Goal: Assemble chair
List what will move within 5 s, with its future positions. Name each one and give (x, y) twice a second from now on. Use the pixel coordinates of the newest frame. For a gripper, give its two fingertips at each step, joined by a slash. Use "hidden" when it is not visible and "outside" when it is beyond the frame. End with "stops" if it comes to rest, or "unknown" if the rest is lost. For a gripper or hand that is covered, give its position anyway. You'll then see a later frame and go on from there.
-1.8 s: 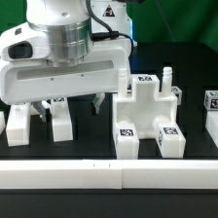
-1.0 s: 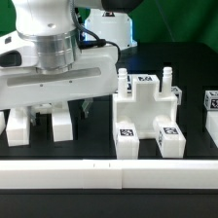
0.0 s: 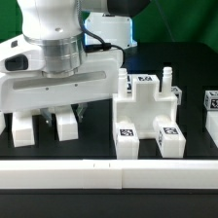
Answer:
white chair back: (43, 115) (51, 94) (59, 72) (69, 61) (95, 52) (111, 53) (126, 55) (141, 57) (147, 58) stops
gripper: (56, 125)/(72, 123) (55, 117)/(72, 114) (73, 81)/(92, 78) (73, 81)/(92, 79) (115, 60)/(136, 58) (121, 64)/(142, 62) (157, 66)/(177, 65) (158, 69)/(179, 68) (162, 70)/(182, 69) stops

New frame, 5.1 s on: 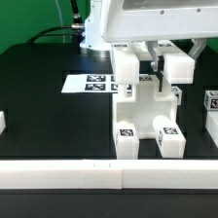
white chair back: (148, 59) (148, 60) (147, 61) (146, 65) (144, 72) (141, 82) (141, 85) stops
white chair seat with legs: (147, 115) (147, 115) (146, 114) (145, 113) (144, 113) (141, 112) (141, 113) stops
gripper: (163, 69)/(183, 68) (165, 69)/(185, 68) (163, 69)/(183, 68) (162, 74)/(182, 73) (159, 84)/(179, 83) (156, 93)/(174, 93) (155, 97)/(174, 96) (145, 97)/(183, 96) (143, 98)/(186, 96) (146, 71)/(191, 69) (169, 31)/(214, 28)

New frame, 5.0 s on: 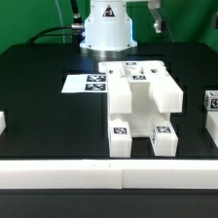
white cube nut with markers: (215, 100) (215, 100) (215, 100) (215, 100) (215, 100) (215, 100) (215, 100) (215, 100) (210, 81) (205, 57) (197, 52)
gripper: (169, 31)/(214, 28) (181, 33)/outside (197, 50)/outside (201, 60)/outside (207, 76)/outside (204, 90)/outside (199, 98)/outside (207, 100)/outside (207, 97)/outside (197, 58)/(213, 57) (189, 48)/(206, 47)

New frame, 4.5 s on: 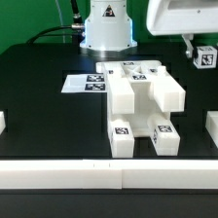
white cube nut with markers: (205, 57) (197, 52) (190, 47) (181, 44) (169, 49) (166, 56) (165, 57) (162, 58) (162, 58) (162, 61) (164, 63)
gripper: (197, 58)/(213, 57) (189, 48)/(206, 47) (173, 42)/(192, 40) (168, 46)/(186, 45) (159, 48)/(177, 47) (154, 56)/(173, 54) (155, 58)/(173, 56) (151, 58)/(169, 57) (152, 58)/(170, 56) (151, 61)/(169, 60) (153, 65)/(171, 63)

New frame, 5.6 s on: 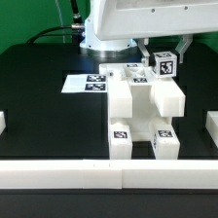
white chair back: (142, 89) (142, 89) (142, 89) (144, 89) (146, 89) (149, 89) (150, 89) (152, 89) stops
white chair seat with legs: (142, 117) (142, 117) (142, 117) (144, 117) (147, 117) (151, 117) (152, 117) (154, 117) stops
white cube nut with markers: (165, 64) (164, 64) (163, 65) (165, 64) (166, 64) (169, 64) (171, 64) (173, 64) stops
gripper: (153, 65)/(171, 63) (153, 64)/(172, 64) (154, 63)/(174, 65) (158, 62)/(176, 66) (162, 62)/(177, 66) (168, 61)/(179, 67) (169, 59)/(184, 69) (163, 57)/(193, 69) (157, 59)/(197, 67) (154, 63)/(197, 63) (153, 65)/(192, 62)

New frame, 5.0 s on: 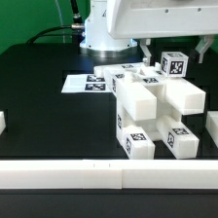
gripper: (153, 65)/(192, 62) (164, 64)/(182, 63) (165, 63)/(184, 65) (168, 63)/(186, 66) (173, 62)/(186, 67) (168, 60)/(192, 69) (161, 61)/(200, 68) (158, 64)/(202, 66) (158, 67)/(199, 63) (165, 68)/(188, 63) (168, 67)/(186, 64)

